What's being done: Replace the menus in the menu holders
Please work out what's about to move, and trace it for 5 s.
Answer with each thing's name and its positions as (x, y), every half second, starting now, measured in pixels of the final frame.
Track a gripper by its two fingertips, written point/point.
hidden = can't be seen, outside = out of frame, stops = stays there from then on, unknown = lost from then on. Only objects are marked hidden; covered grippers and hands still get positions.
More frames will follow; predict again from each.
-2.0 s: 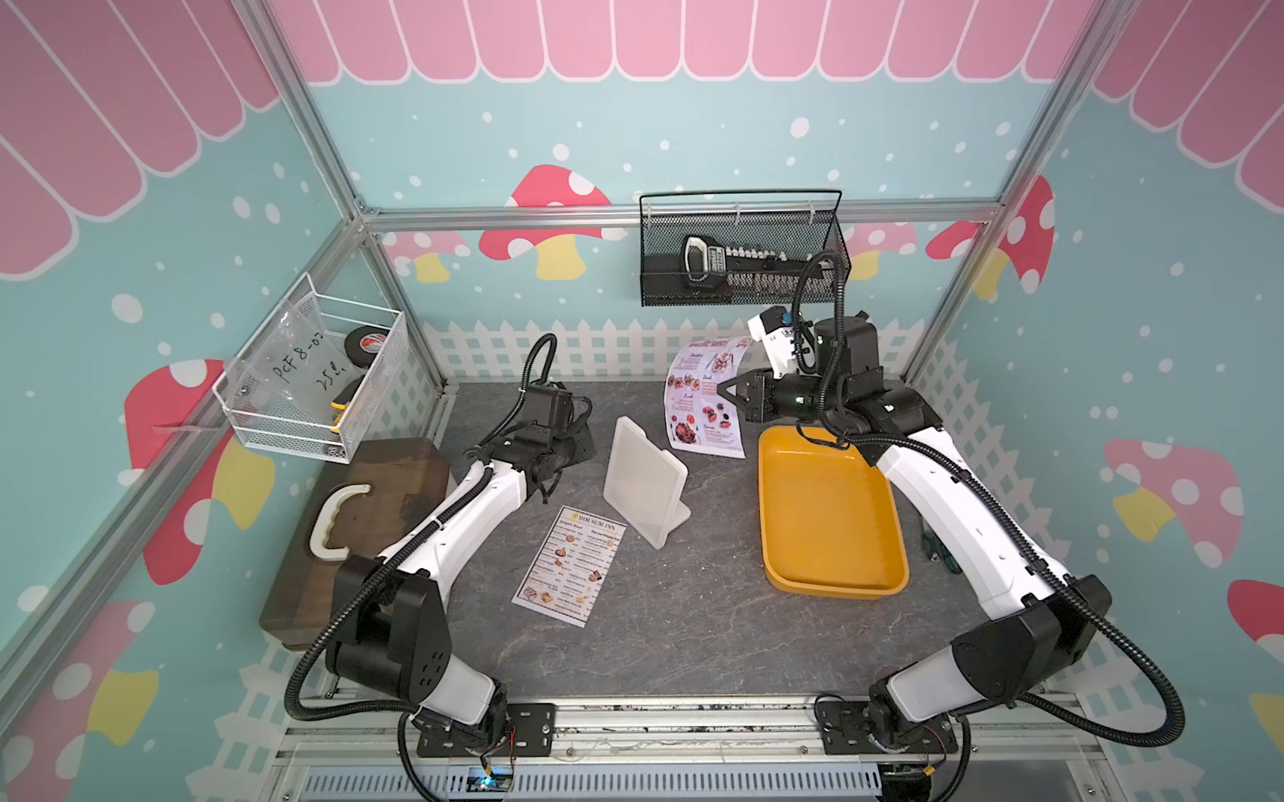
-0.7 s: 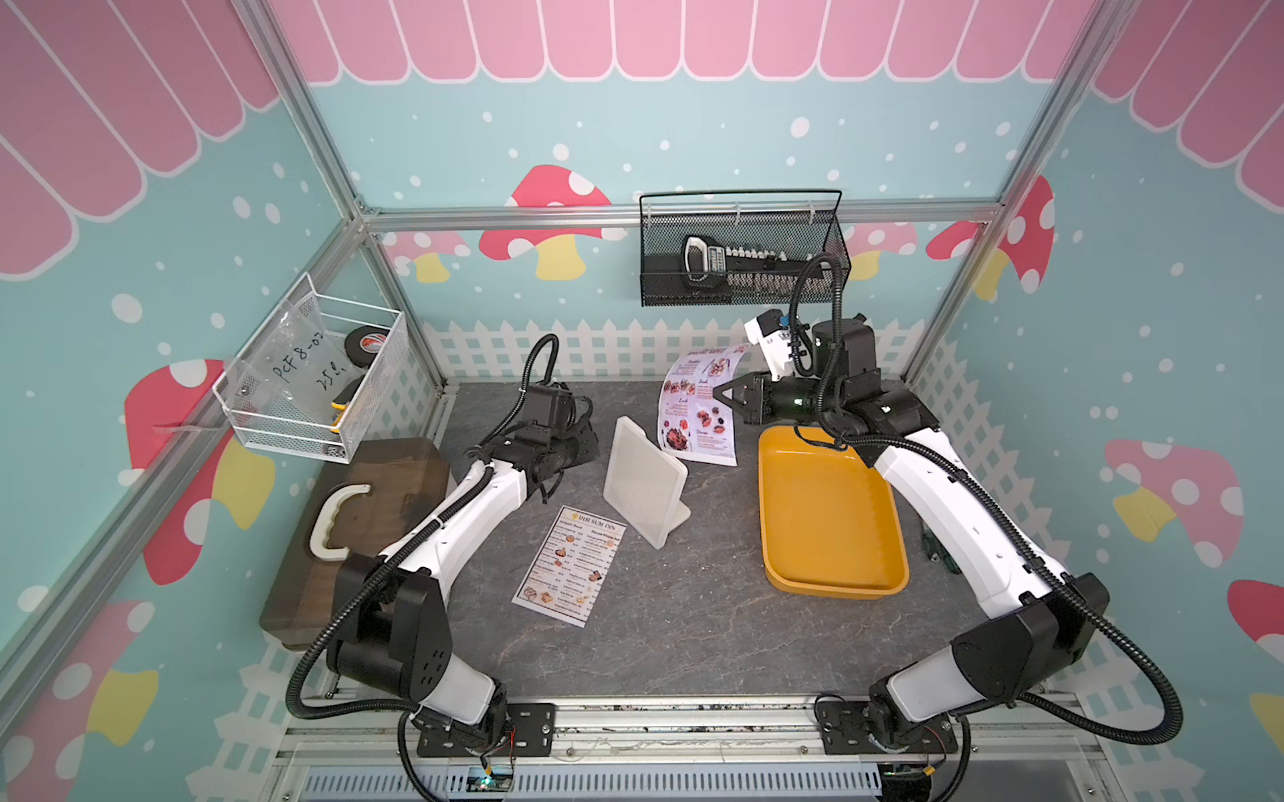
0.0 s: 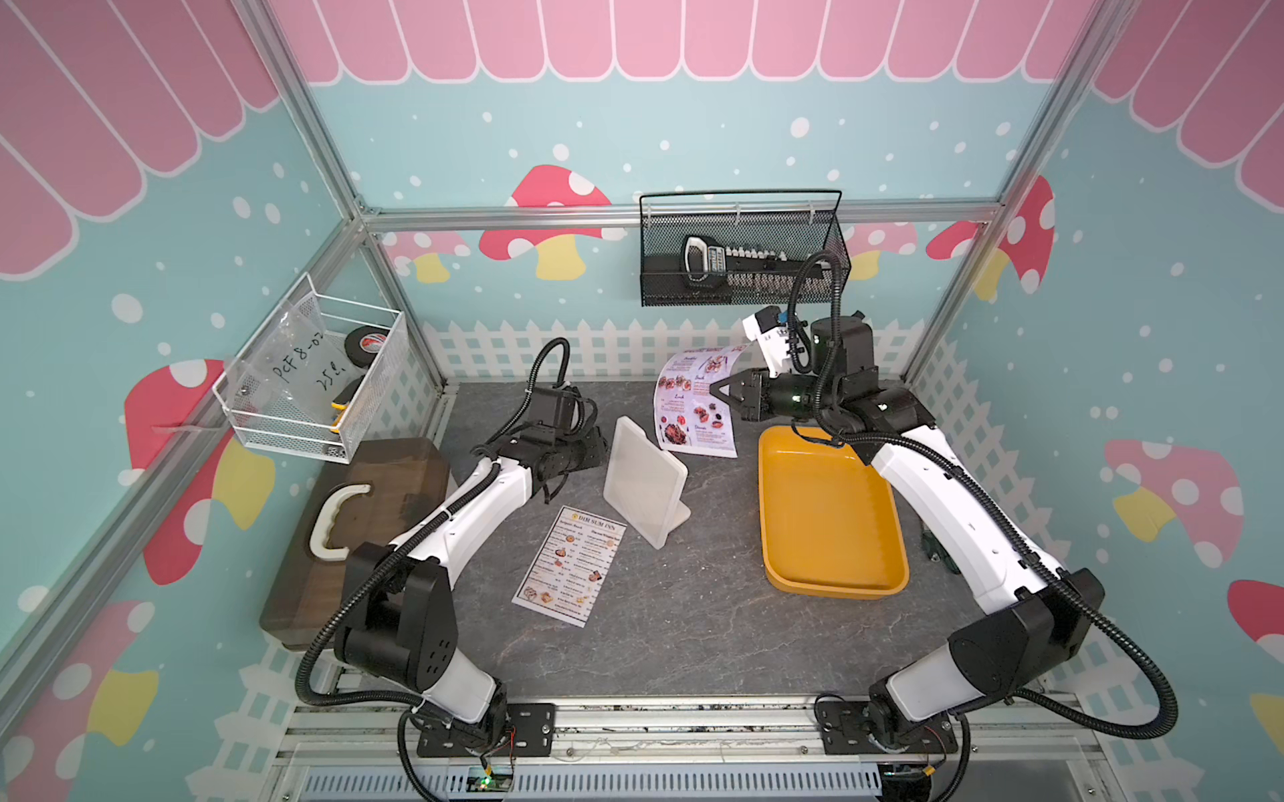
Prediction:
pink menu sheet: (694, 401) (696, 402) (696, 401) (696, 401) (696, 403) (696, 404) (695, 404) (691, 406) (683, 405) (672, 403) (667, 400)
robot's right gripper: (711, 389)/(712, 389) (713, 390)/(714, 390) (713, 391)/(713, 390) (713, 390)/(713, 390) (714, 390)/(715, 390) (714, 393)/(715, 393) (714, 391)/(714, 391) (710, 394)/(710, 394) (700, 392)/(700, 392) (689, 388)/(690, 388) (680, 387)/(680, 387)

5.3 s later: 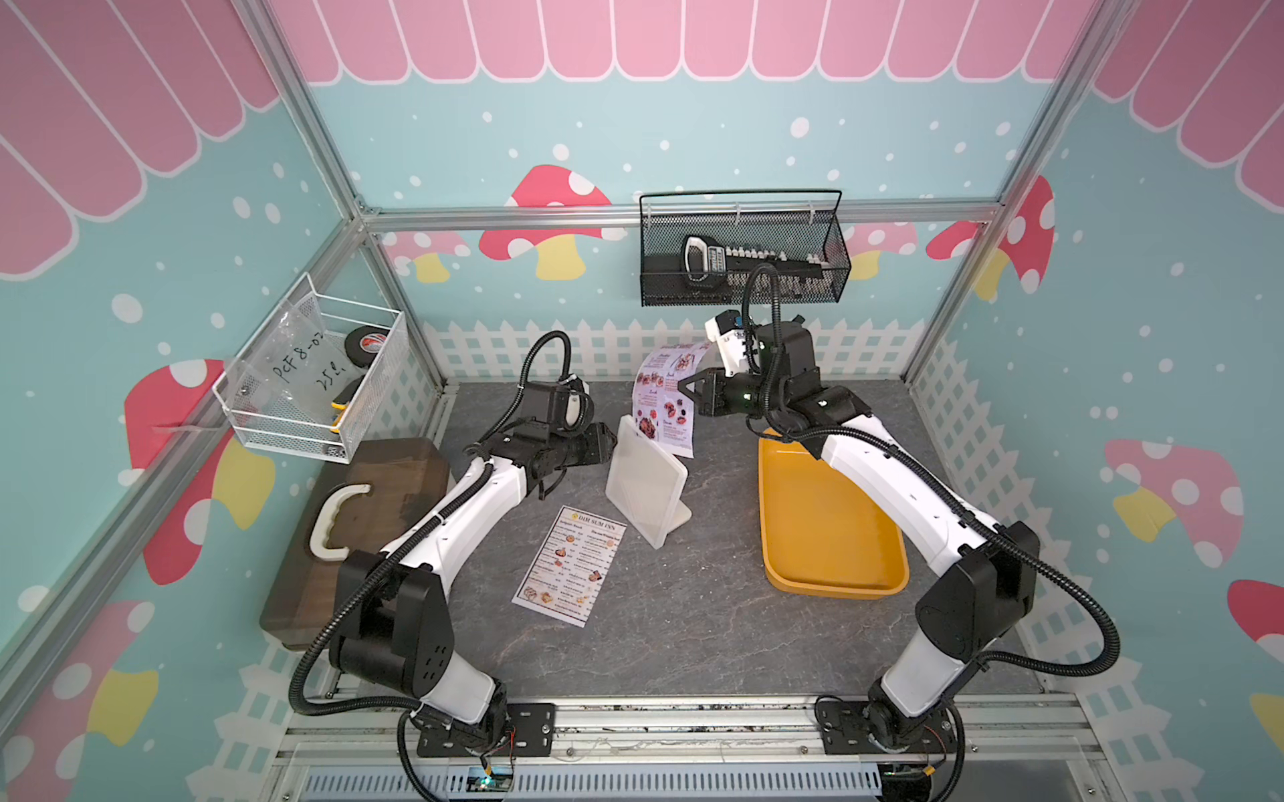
robot's right gripper: (679, 385)/(680, 385) (673, 389)/(673, 389) (676, 392)/(677, 392) (684, 389)/(685, 389) (687, 394)/(687, 394) (685, 390)/(686, 389) (680, 395)/(681, 395) (674, 402)/(675, 401) stops

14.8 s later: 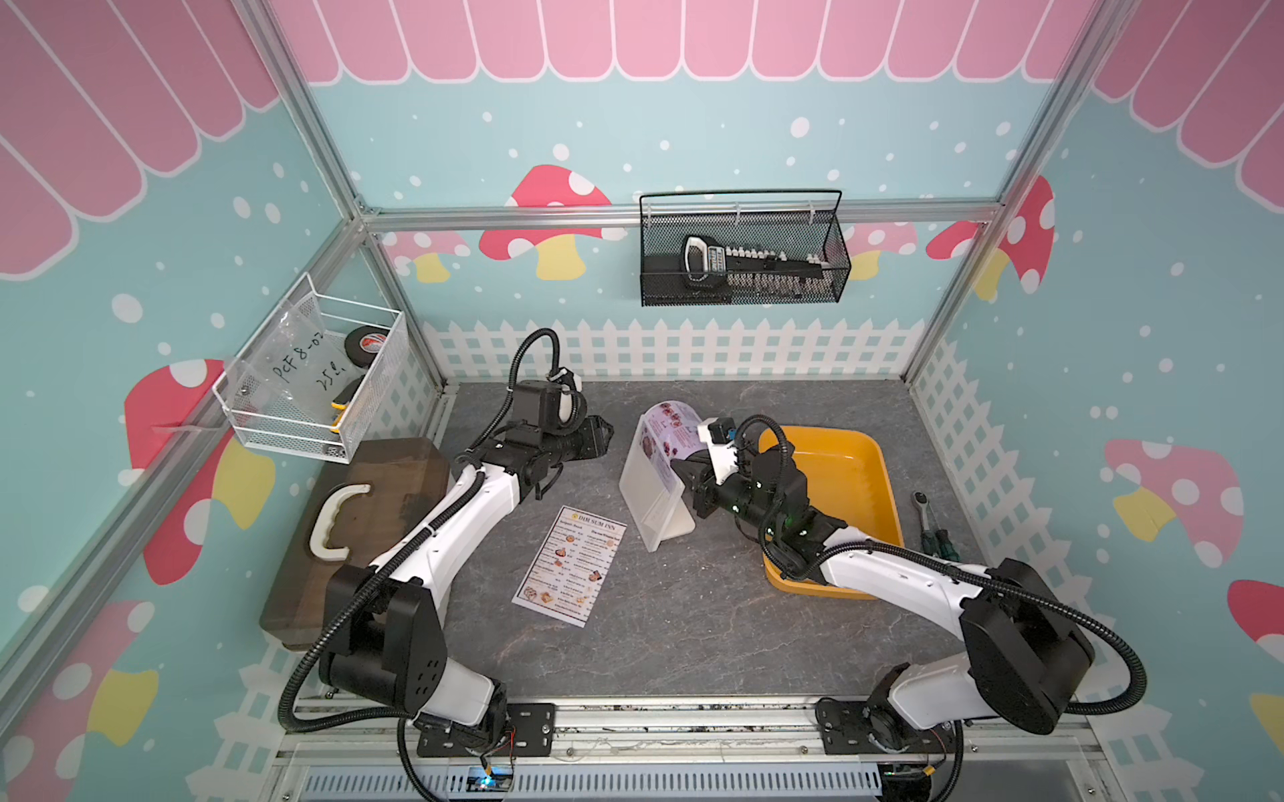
robot's right gripper: (672, 462)/(677, 459) (673, 468)/(689, 458) (669, 461)/(694, 447) (666, 442)/(692, 429) (669, 428)/(691, 416) (670, 417)/(686, 408) (669, 420)/(683, 412) (665, 427)/(680, 419) (659, 446)/(673, 437) (663, 447)/(680, 437) (656, 443)/(670, 433)

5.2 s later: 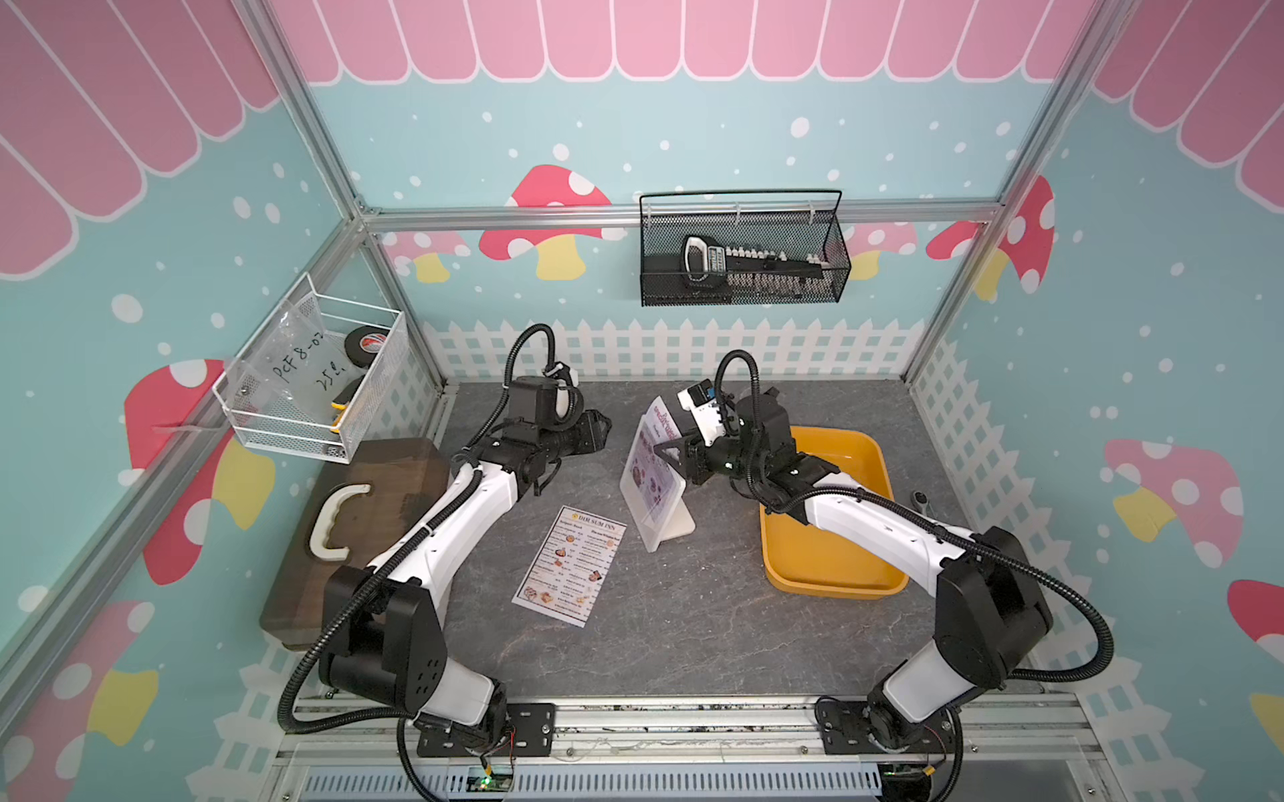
robot's right gripper: (655, 448)/(667, 440) (656, 450)/(668, 443) (659, 437)/(667, 432) (657, 450)/(663, 447) (659, 429)/(668, 425) (667, 442)/(672, 440) (668, 447)/(670, 446) (665, 453)/(667, 452) (663, 456)/(668, 454) (668, 459)/(689, 452) (666, 486)/(692, 474)

